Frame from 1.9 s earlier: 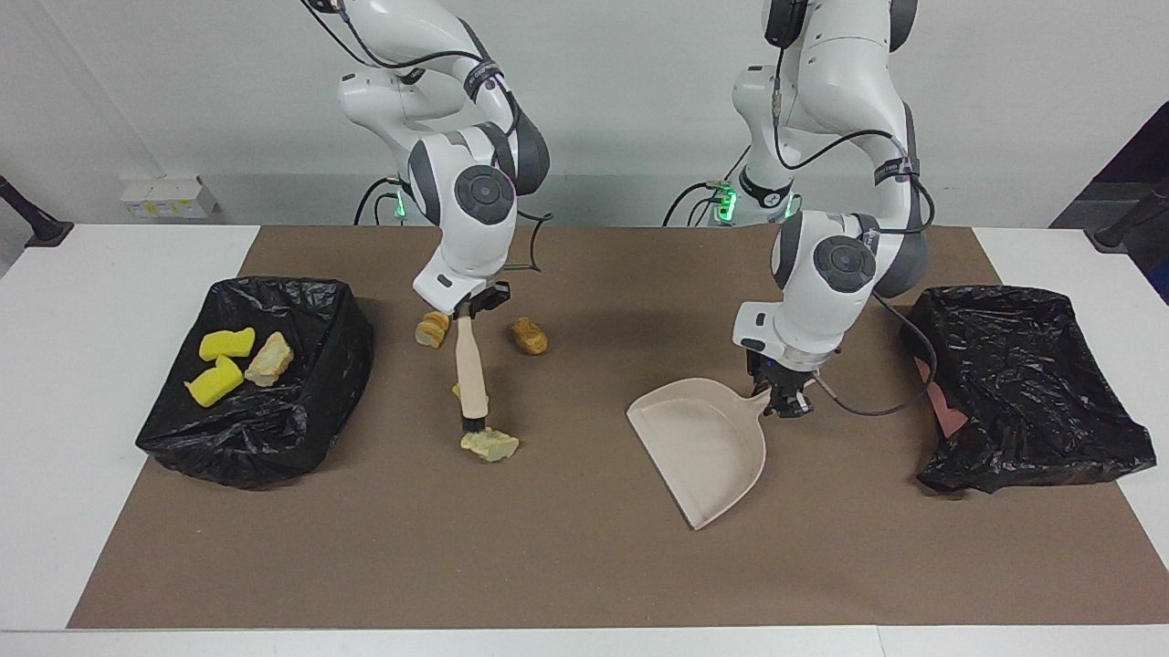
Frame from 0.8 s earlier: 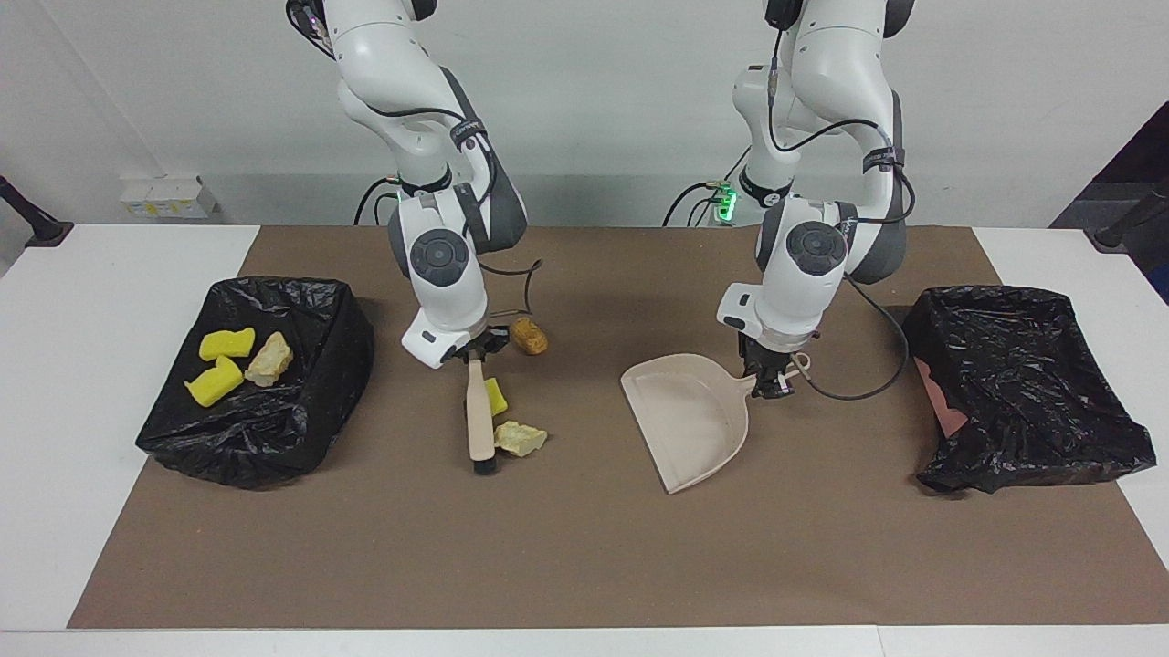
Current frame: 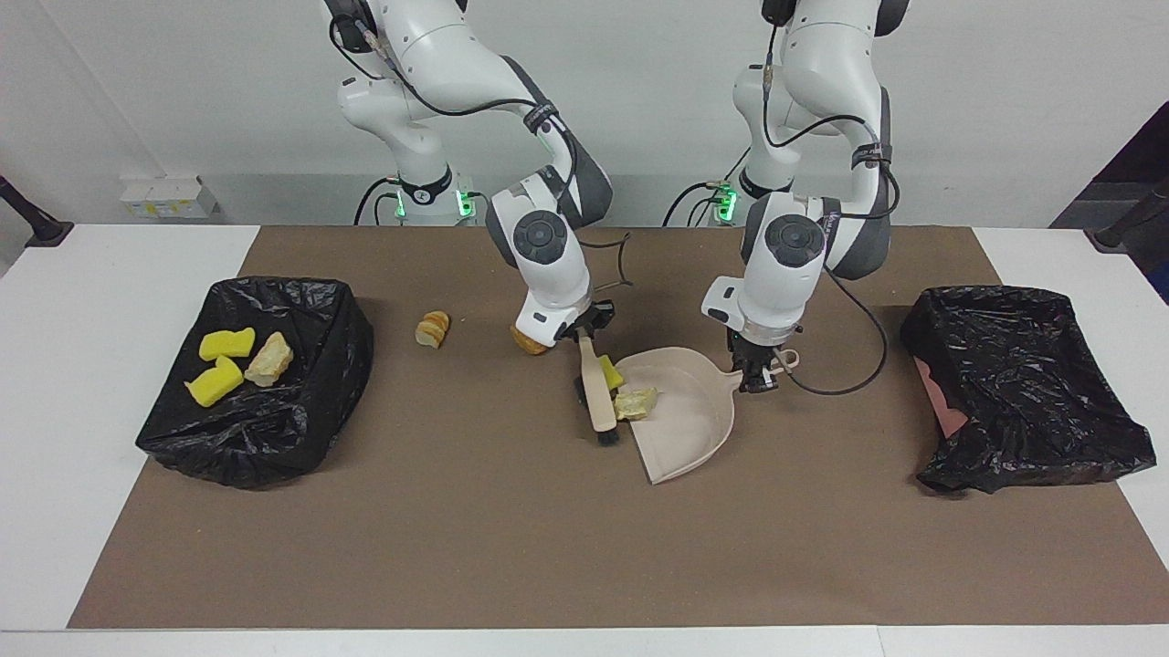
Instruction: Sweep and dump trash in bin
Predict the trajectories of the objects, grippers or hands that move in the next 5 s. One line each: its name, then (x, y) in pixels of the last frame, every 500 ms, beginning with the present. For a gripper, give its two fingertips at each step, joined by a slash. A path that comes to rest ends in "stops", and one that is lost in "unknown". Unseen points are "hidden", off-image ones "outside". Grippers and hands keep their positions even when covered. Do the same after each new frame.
beige hand brush: (595, 385) (621, 373) (506, 348) (437, 331) (412, 314) (402, 305) (431, 315) (487, 339) (509, 369) (536, 382) (563, 375)
yellow sponge piece: (608, 372) (635, 369) (528, 341) (464, 326) (441, 313) (430, 304) (455, 305) (511, 327) (537, 354) (563, 367) (583, 367)
pale yellow crumpled chunk: (634, 403) (662, 395) (667, 394) (667, 394) (667, 394) (667, 394) (666, 391) (660, 382) stops
brown oval nugget: (528, 336) (528, 336) (528, 336) (528, 336) (528, 336) (528, 336) (528, 336) (543, 346) (572, 364) (593, 366) (638, 357)
orange striped bread piece: (431, 328) (431, 328) (431, 328) (431, 328) (431, 328) (432, 329) (454, 335) (508, 360) (532, 390) (559, 404) (610, 408)
robot's right gripper: (594, 334)/(606, 331) (597, 323)/(609, 320) (501, 291)/(514, 290) (441, 278)/(454, 280) (415, 262)/(427, 265) (416, 255)/(428, 259) (473, 275)/(483, 279) (516, 300)/(527, 304) (546, 338)/(557, 342) (609, 333)/(622, 334) (591, 325)/(603, 323)

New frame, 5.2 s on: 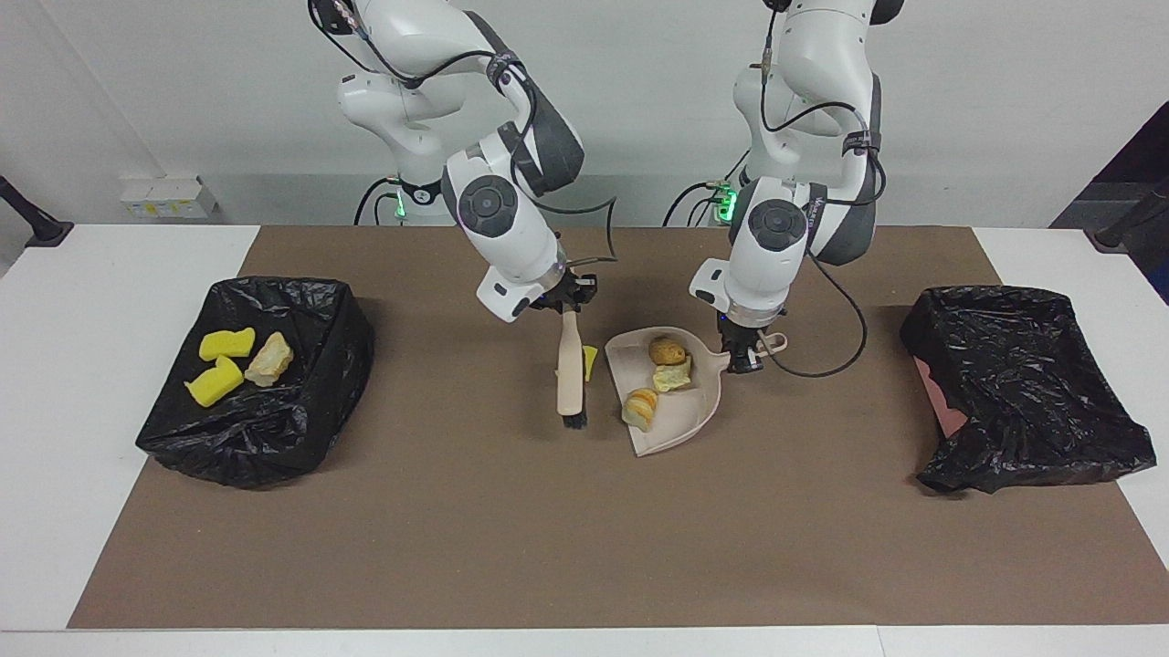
beige hand brush: (570, 363) (557, 361) (624, 360) (619, 330) (598, 271) (611, 266) (622, 257) stops
beige dustpan: (670, 385) (670, 385) (670, 385) (670, 385) (670, 385) (675, 386) (702, 391) (740, 379) (770, 355) (896, 357) (979, 354)
yellow sponge piece: (584, 361) (565, 360) (610, 370) (620, 361) (632, 354) (635, 355) (657, 359) (690, 344) (714, 320) (831, 325) (907, 325)
pale yellow crumpled chunk: (672, 374) (672, 374) (672, 374) (672, 374) (672, 374) (676, 375) (702, 380) (740, 368) (770, 344) (894, 346) (975, 339)
brown oval nugget: (667, 350) (667, 350) (667, 350) (667, 350) (667, 350) (670, 352) (692, 356) (729, 342) (757, 318) (877, 321) (955, 317)
orange striped bread piece: (639, 407) (639, 407) (639, 407) (639, 407) (639, 407) (643, 409) (667, 415) (703, 403) (730, 378) (858, 379) (946, 376)
robot's left gripper: (726, 356)/(732, 371) (726, 356)/(732, 371) (726, 356)/(732, 371) (726, 356)/(732, 371) (727, 357)/(733, 371) (727, 357)/(733, 371) (757, 363)/(764, 378) (814, 335)/(823, 349) (849, 324)/(859, 339) (965, 323)/(977, 337) (1063, 307)/(1080, 319)
robot's right gripper: (565, 311)/(578, 309) (559, 317)/(572, 315) (618, 311)/(631, 308) (596, 263)/(609, 260) (576, 231)/(588, 229) (599, 232)/(611, 231) (613, 224)/(624, 224) (615, 225)/(626, 224) (613, 228)/(624, 227) (599, 231)/(637, 229) (554, 239)/(604, 235)

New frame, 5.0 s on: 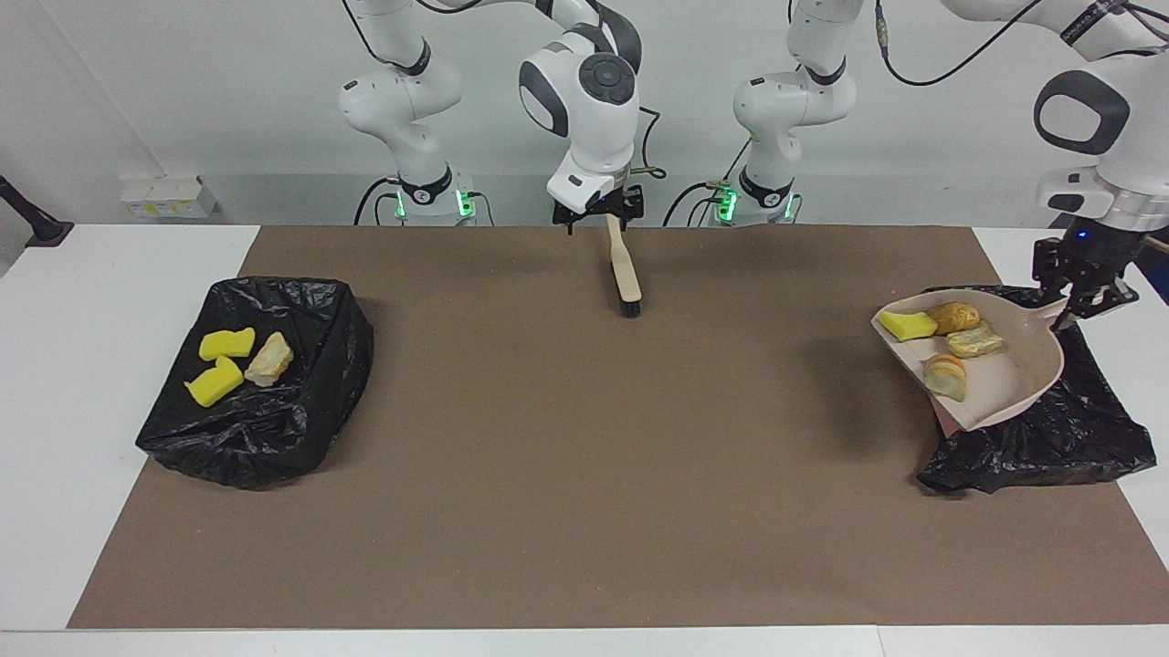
beige dustpan: (977, 354) (995, 352) (1073, 357) (1104, 344) (1117, 336) (1122, 328) (1119, 319) (1060, 340) (965, 370) (862, 395) (779, 415)
yellow sponge piece: (906, 325) (922, 325) (991, 334) (983, 340) (981, 342) (979, 343) (979, 343) hidden hidden (979, 343) (979, 343)
pale yellow crumpled chunk: (974, 339) (991, 339) (1067, 341) (1010, 367) (997, 372) (997, 372) (997, 372) hidden hidden (997, 372) (997, 372)
brown oval nugget: (953, 318) (970, 316) (1037, 323) (1018, 337) (1013, 341) (1012, 341) (1012, 341) hidden hidden (1012, 341) (1012, 341)
orange striped bread piece: (944, 376) (964, 374) (1042, 383) (1039, 338) (1039, 329) (1035, 333) (1047, 346) hidden (1052, 350) stops
robot's left gripper: (1056, 309)/(1073, 322) (1121, 301)/(1140, 313) (1167, 293)/outside outside outside outside outside (1132, 274)/(1151, 288) (1014, 301)/(1034, 312) (892, 323)/(912, 330) (756, 351)/(775, 355)
robot's right gripper: (561, 236)/(611, 232) (481, 265)/(537, 257) (352, 265)/(418, 260) (270, 263)/(337, 266) (244, 249)/(310, 255) (249, 243)/(315, 250) stops

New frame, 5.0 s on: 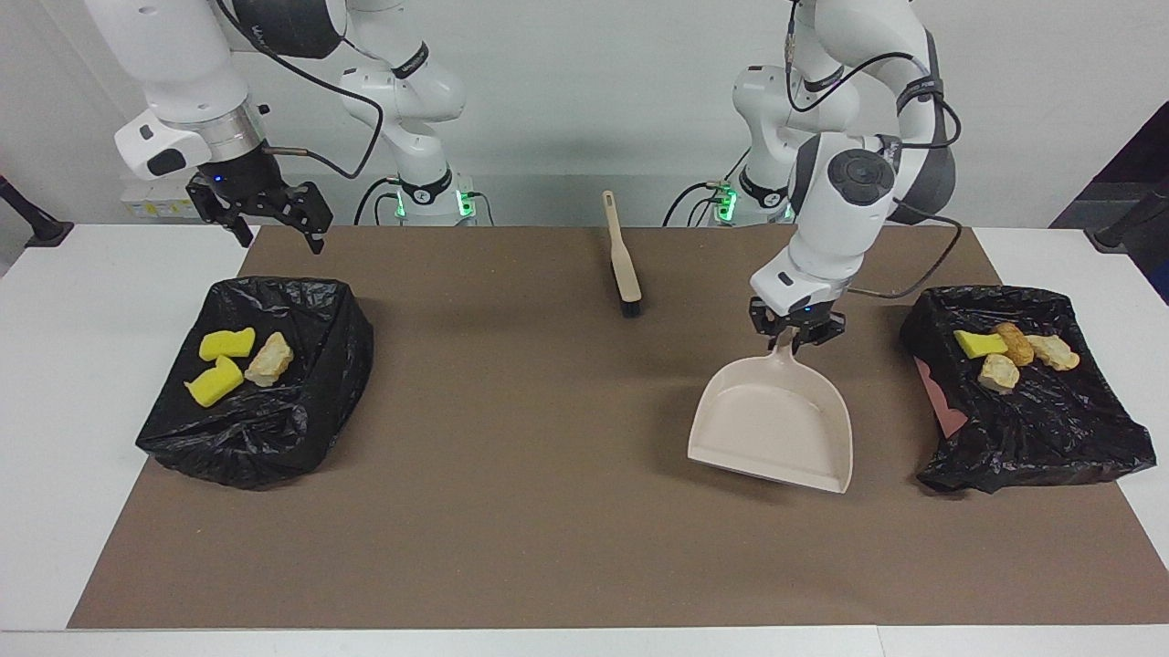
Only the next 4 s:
beige dustpan: (774, 416) (689, 430) (668, 430) (650, 429) stops
robot's left gripper: (751, 353)/(770, 356) (674, 367)/(692, 369) (647, 372)/(663, 373) (634, 373)/(669, 376) (688, 353)/(744, 354) (828, 293)/(891, 295) (924, 256)/(991, 260) (952, 246)/(1021, 253) (952, 245)/(1021, 252)

